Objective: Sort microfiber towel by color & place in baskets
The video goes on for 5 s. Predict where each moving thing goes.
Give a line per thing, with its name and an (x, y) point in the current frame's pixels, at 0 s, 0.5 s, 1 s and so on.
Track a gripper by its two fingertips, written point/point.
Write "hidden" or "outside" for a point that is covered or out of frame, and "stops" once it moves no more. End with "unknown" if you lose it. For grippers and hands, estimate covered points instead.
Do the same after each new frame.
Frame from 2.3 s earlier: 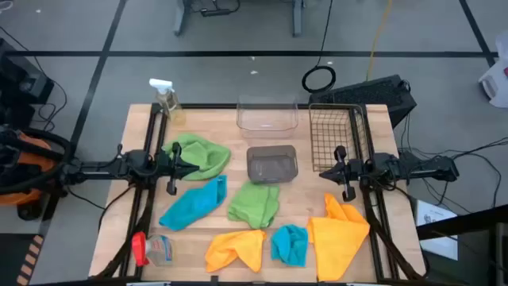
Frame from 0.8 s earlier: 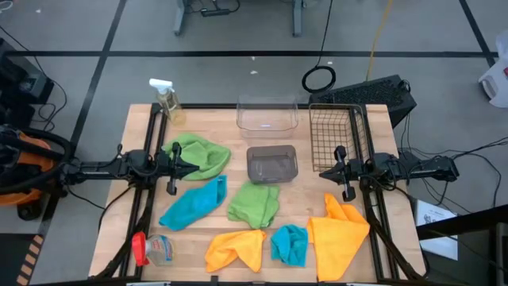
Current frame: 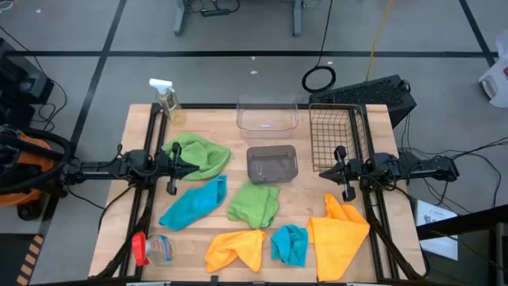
robot's left gripper: (199, 168)/(199, 169) (199, 168)/(199, 169) (199, 168)/(199, 169) (199, 168)/(199, 169) (199, 168)/(199, 169) (195, 164)/(195, 165) (189, 158)/(189, 158) (184, 143)/(184, 143) (191, 138)/(191, 138) (200, 143)/(200, 145) (207, 143)/(207, 145)
robot's right gripper: (319, 175)/(319, 175) (319, 175)/(319, 175) (319, 175)/(319, 175) (319, 175)/(319, 175) (319, 175)/(319, 175) (319, 175)/(319, 175) (319, 175)/(319, 175) (319, 175)/(319, 175) (319, 175)/(319, 175) (321, 173)/(321, 173) (335, 161)/(335, 161)

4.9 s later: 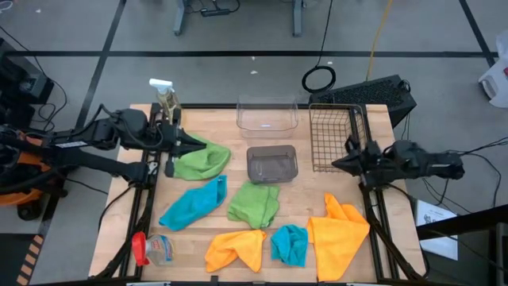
robot's left gripper: (207, 144)/(207, 146) (208, 140)/(208, 142) (209, 145)/(209, 147) (210, 149)/(210, 150) (206, 153)/(207, 155) (203, 146)/(207, 157) (194, 148)/(200, 162) (194, 150)/(198, 163) (197, 153)/(201, 166) (200, 157)/(201, 161) (201, 156)/(201, 156)
robot's right gripper: (332, 164)/(332, 164) (337, 141)/(337, 141) (303, 154)/(303, 154) (291, 170)/(291, 170) (289, 186)/(289, 186) (285, 199)/(285, 199) stops

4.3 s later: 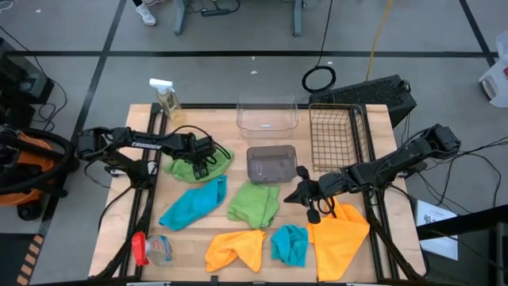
green microfiber towel: (198, 161) (200, 162) (202, 162) (215, 163) (223, 171) (231, 179) (234, 191) (237, 198) (243, 199) (256, 189) (296, 156)
robot's left gripper: (198, 156)/(201, 164) (201, 157)/(202, 157) (203, 157)/(203, 157) (211, 157)/(212, 157) (222, 160)/(222, 161) (227, 175)/(227, 176) (235, 188)/(235, 189) (236, 191)/(236, 193) (230, 189)/(231, 198) (226, 191)/(227, 203) (229, 192)/(231, 203)
robot's right gripper: (284, 201)/(284, 201) (283, 201)/(283, 201) (282, 196)/(282, 196) (272, 190)/(272, 190) (249, 182)/(251, 173) (235, 180)/(243, 162) (229, 195)/(234, 175) (231, 190)/(232, 184) (236, 194)/(236, 194) (260, 184)/(260, 184) (301, 151)/(301, 151)

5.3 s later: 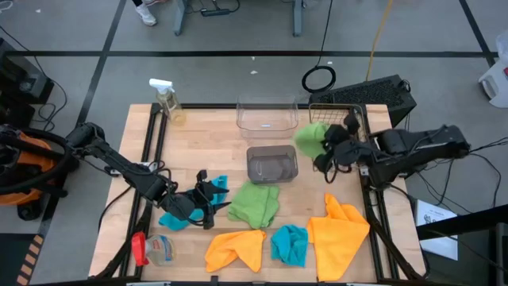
green microfiber towel: (312, 141) (325, 130) (327, 132) (329, 134) stops
robot's left gripper: (229, 191)/(231, 202) (232, 179)/(235, 189) stops
robot's right gripper: (316, 135)/(317, 135) (330, 125)/(330, 125) (334, 120)/(334, 120) (327, 126)/(327, 126) (329, 131)/(330, 130) (326, 134)/(327, 134) (325, 137)/(328, 135) (326, 133)/(334, 129) (322, 135)/(325, 134) (326, 136)/(326, 136) (331, 132)/(331, 132)

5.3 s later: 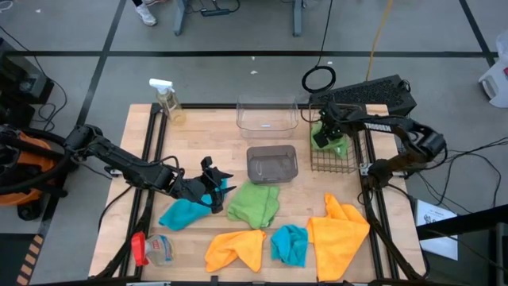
robot's left gripper: (233, 176)/(236, 186) (233, 176)/(236, 186) (235, 179)/(237, 189) (240, 179)/(243, 189) (239, 191)/(239, 202) (234, 198)/(234, 211) (232, 199)/(231, 216) (232, 204)/(231, 212) (235, 206)/(235, 207) (240, 204)/(240, 205) (248, 202)/(247, 202)
robot's right gripper: (329, 134)/(329, 134) (331, 129)/(331, 129) (327, 134)/(327, 133) (314, 146)/(314, 145) (304, 164)/(304, 163) (295, 187)/(295, 186) (291, 189)/(291, 188) (291, 189)/(291, 188) (285, 195)/(285, 194) (271, 212)/(271, 207) (268, 219)/(267, 198)

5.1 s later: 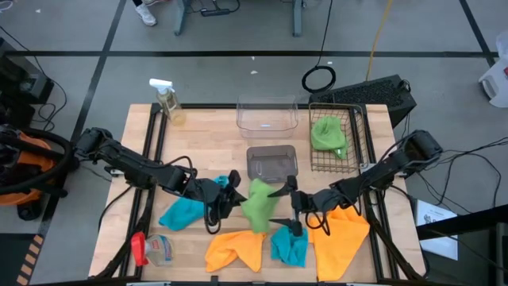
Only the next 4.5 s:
green microfiber towel: (260, 204) (261, 205) (261, 209) (262, 208) (263, 202) (264, 197) (288, 167) (318, 135) (328, 133) (333, 138)
robot's left gripper: (248, 202)/(247, 202) (251, 202)/(251, 202) (251, 204)/(251, 205) (254, 202)/(253, 203) (255, 199)/(254, 200) (253, 173)/(253, 183) (232, 152)/(237, 162) (232, 149)/(236, 159) (234, 153)/(238, 163) (236, 156)/(240, 166)
robot's right gripper: (269, 220)/(268, 197) (266, 208)/(267, 183) (264, 209)/(260, 184) (267, 215)/(260, 192) (262, 206)/(260, 200) (265, 196)/(265, 196) (294, 163)/(294, 162) (325, 131)/(325, 131) (337, 129)/(337, 129) (329, 138)/(329, 138)

